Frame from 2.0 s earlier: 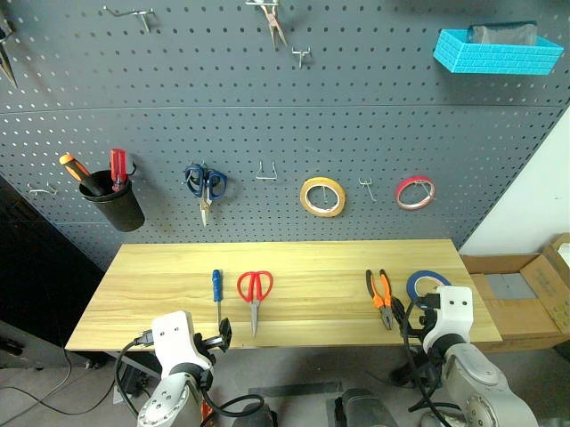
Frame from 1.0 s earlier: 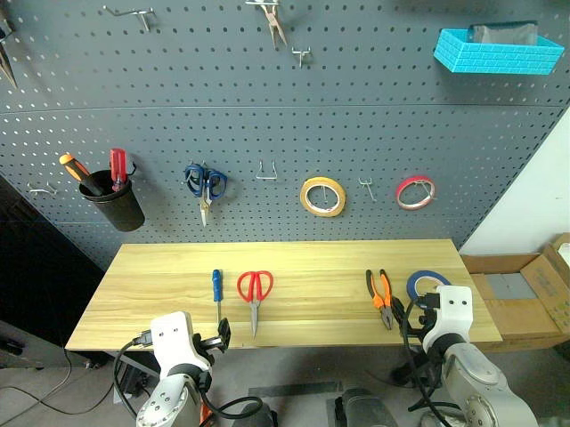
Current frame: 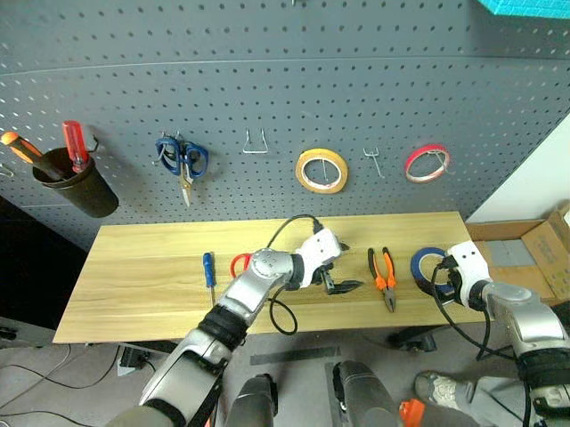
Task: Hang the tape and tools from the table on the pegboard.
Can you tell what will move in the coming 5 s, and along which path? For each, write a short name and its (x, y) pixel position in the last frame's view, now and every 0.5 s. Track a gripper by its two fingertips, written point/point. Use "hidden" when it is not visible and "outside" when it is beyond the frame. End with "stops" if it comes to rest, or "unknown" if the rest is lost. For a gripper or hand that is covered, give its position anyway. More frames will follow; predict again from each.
blue tape roll: (435, 271) (431, 256) (431, 256) (436, 252) (382, 188) (354, 183) (349, 193) (350, 199) (345, 188) (365, 175) (369, 172)
orange and black pliers: (384, 278) (383, 266) (383, 266) (379, 271) (348, 274) (358, 283) (364, 285) (368, 286) (371, 278) (380, 272) (382, 269)
red-handled scissors: (248, 281) (244, 273) (244, 273) (245, 284) (228, 302) (236, 302) (242, 300) (244, 300) (242, 292) (249, 279) (250, 275)
blue-handled screwdriver: (210, 280) (202, 274) (202, 274) (205, 285) (197, 304) (203, 304) (205, 301) (207, 301) (204, 293) (209, 279) (210, 275)
left gripper: (350, 247)/(364, 283) (380, 238)/(387, 276) (377, 243)/(384, 281) (365, 241)/(376, 282) (297, 213)/(324, 241) (286, 201)/(315, 226) (282, 204)/(312, 229) (282, 211)/(312, 235) (289, 257)/(313, 286) (290, 283)/(310, 316) (289, 281)/(310, 314)
right gripper: (416, 282)/(452, 258) (403, 274)/(439, 246) (412, 266)/(431, 249) (419, 275)/(440, 262) (360, 213)/(379, 204) (341, 208)/(359, 198) (337, 222)/(360, 208) (339, 250)/(369, 232) (347, 276)/(377, 252) (363, 265)/(385, 243) (366, 264)/(387, 245)

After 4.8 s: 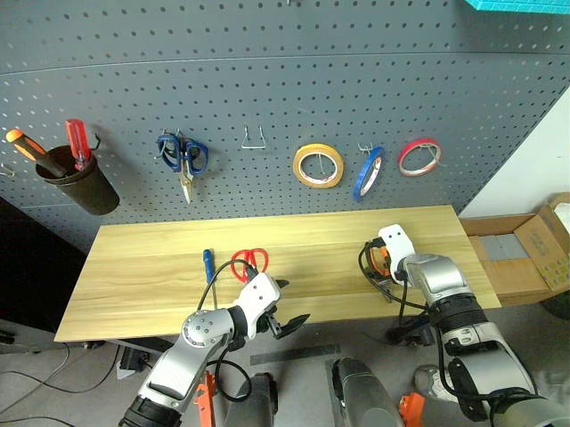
blue tape roll: (369, 173) (369, 171) (372, 170) (374, 173) (374, 181) (374, 184) (373, 185) (371, 183) (369, 183) (366, 179) (365, 175)
orange and black pliers: (381, 270) (383, 268) (383, 271) (338, 245) (290, 184) (275, 127) (263, 119) (268, 141) (269, 141) (264, 136) (260, 132)
left gripper: (289, 282)/(310, 314) (289, 280)/(311, 313) (290, 273)/(312, 305) (278, 265)/(307, 294) (240, 226)/(278, 247) (211, 185)/(253, 198) (216, 171)/(258, 186) (218, 173)/(260, 188) (204, 234)/(250, 240) (211, 277)/(258, 280) (222, 291)/(267, 294)
right gripper: (365, 268)/(387, 244) (367, 258)/(388, 247) (364, 258)/(382, 249) (320, 236)/(338, 225) (273, 173)/(296, 163) (257, 113)/(280, 104) (246, 108)/(270, 101) (250, 151)/(272, 136) (271, 210)/(307, 189) (285, 273)/(305, 237) (289, 302)/(293, 257)

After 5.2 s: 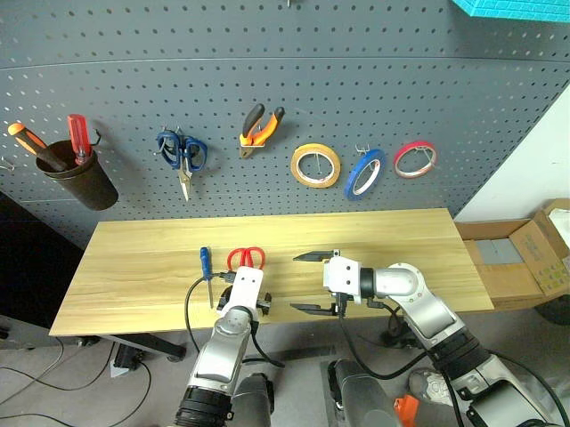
blue tape roll: (365, 174) (365, 174) (365, 174) (365, 174) (364, 183) (364, 194) (363, 197) (363, 199) (360, 197) (362, 185) (364, 174)
orange and black pliers: (260, 131) (260, 131) (260, 131) (260, 131) (264, 143) (270, 157) (272, 161) (273, 163) (269, 161) (264, 146) (259, 131)
red-handled scissors: (246, 275) (245, 274) (242, 268) (248, 249) (223, 220) (196, 191) (197, 193) (199, 198) (202, 191) (191, 179) (180, 166)
blue-handled screwdriver: (207, 274) (207, 274) (207, 274) (207, 274) (210, 280) (215, 288) (216, 290) (216, 291) (215, 290) (212, 282) (210, 274)
left gripper: (224, 291)/(268, 295) (234, 290)/(249, 292) (236, 283)/(245, 284) (240, 268)/(248, 270) (213, 244)/(221, 246) (185, 221)/(193, 223) (187, 222)/(195, 223) (174, 228)/(208, 230) (160, 265)/(212, 266) (172, 264)/(212, 265) (184, 263)/(212, 263)
right gripper: (289, 304)/(293, 259) (287, 294)/(291, 249) (287, 289)/(293, 245) (289, 282)/(296, 238) (286, 257)/(298, 213) (278, 229)/(296, 184) (277, 224)/(297, 180) (281, 225)/(300, 181) (277, 257)/(298, 211) (269, 263)/(285, 216) (261, 269)/(272, 220)

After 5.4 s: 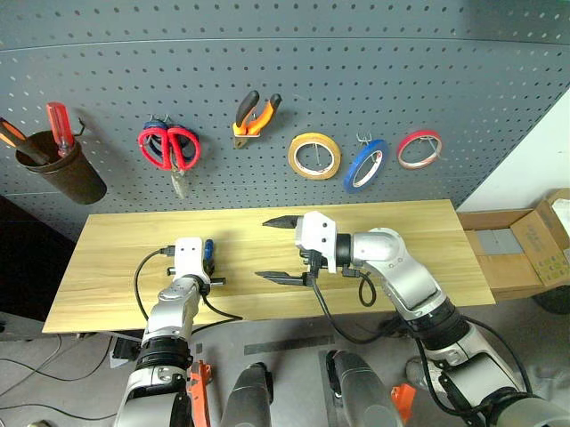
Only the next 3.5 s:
blue tape roll: (365, 165) (369, 173) (374, 193) (368, 193) (370, 180) (373, 172) stops
orange and black pliers: (255, 119) (263, 125) (278, 150) (272, 153) (268, 135) (266, 125) stops
red-handled scissors: (171, 156) (182, 157) (206, 175) (195, 179) (185, 165) (183, 158) stops
blue-handled screwdriver: (208, 268) (183, 235) (81, 123) (69, 84) (58, 94) (60, 123) (81, 135) (90, 136)
left gripper: (194, 262)/(212, 262) (179, 231)/(188, 233) (74, 120)/(88, 120) (64, 85)/(77, 85) (53, 96)/(65, 95) (37, 108)/(70, 103) (44, 113)/(97, 104) (75, 124)/(136, 116)
right gripper: (255, 273)/(262, 224) (249, 234)/(272, 190) (214, 181)/(246, 135) (216, 172)/(250, 133) (221, 181)/(248, 141) (223, 184)/(251, 145) (231, 191)/(258, 150) (250, 198)/(277, 155)

